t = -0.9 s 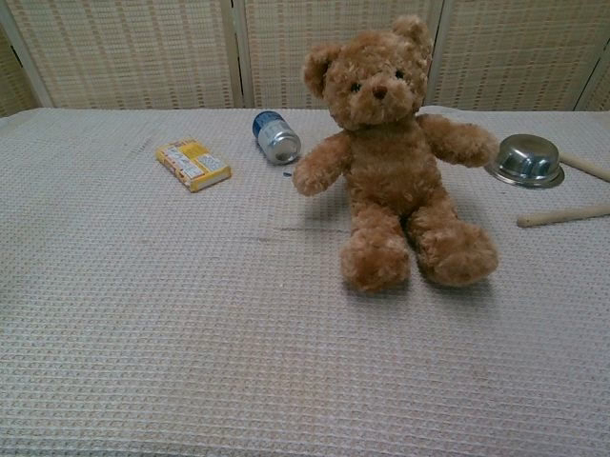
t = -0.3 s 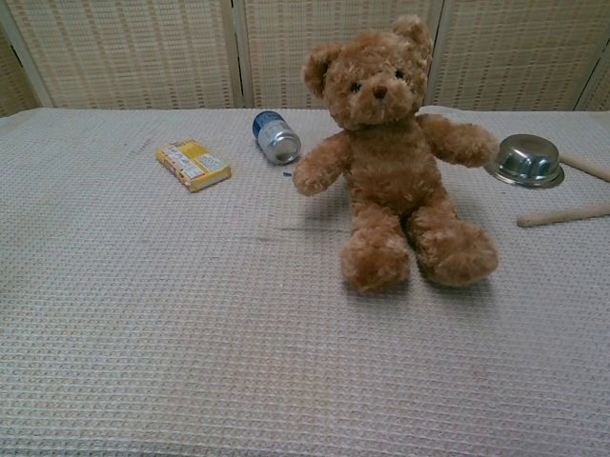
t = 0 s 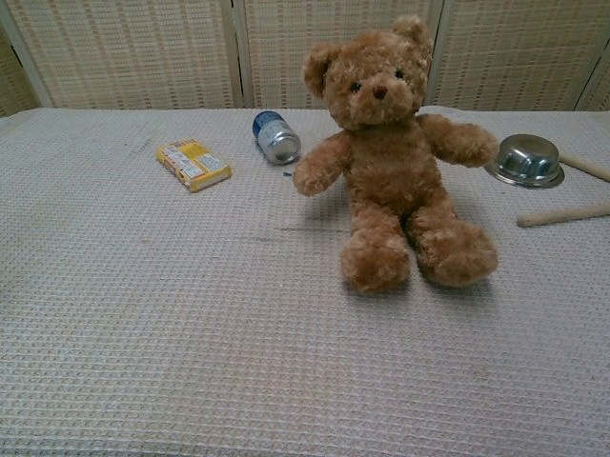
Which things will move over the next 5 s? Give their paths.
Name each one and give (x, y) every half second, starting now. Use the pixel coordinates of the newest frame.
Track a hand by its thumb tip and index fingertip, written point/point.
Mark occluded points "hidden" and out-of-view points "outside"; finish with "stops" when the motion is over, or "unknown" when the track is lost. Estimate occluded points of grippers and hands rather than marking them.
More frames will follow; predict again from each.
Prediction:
brown teddy bear: (396, 162) (396, 162) (396, 162) (396, 162) (396, 162) (396, 162) (395, 162) (397, 161) (400, 160) (403, 161) (410, 161)
silver robot hand: outside (581, 163)/(597, 121) (547, 169)/(558, 130) (511, 172)/(521, 136) (491, 172)/(499, 133) (480, 166)/(486, 127) (467, 169)/(474, 127) (467, 158)/(471, 127) (471, 150)/(474, 121) (471, 160)/(474, 133) (479, 145)/(481, 116)

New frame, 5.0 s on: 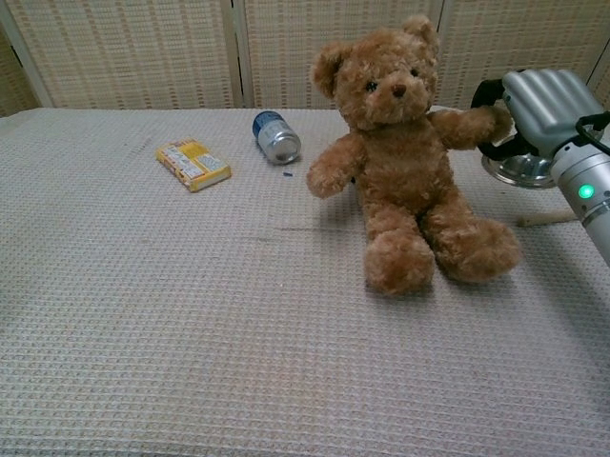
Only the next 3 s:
silver robot hand: (479, 145)/(481, 116) (473, 159)/(475, 131) (473, 162)/(475, 135) (477, 149)/(479, 121) (474, 155)/(475, 123) (494, 163)/(496, 101) (531, 181)/(534, 88)

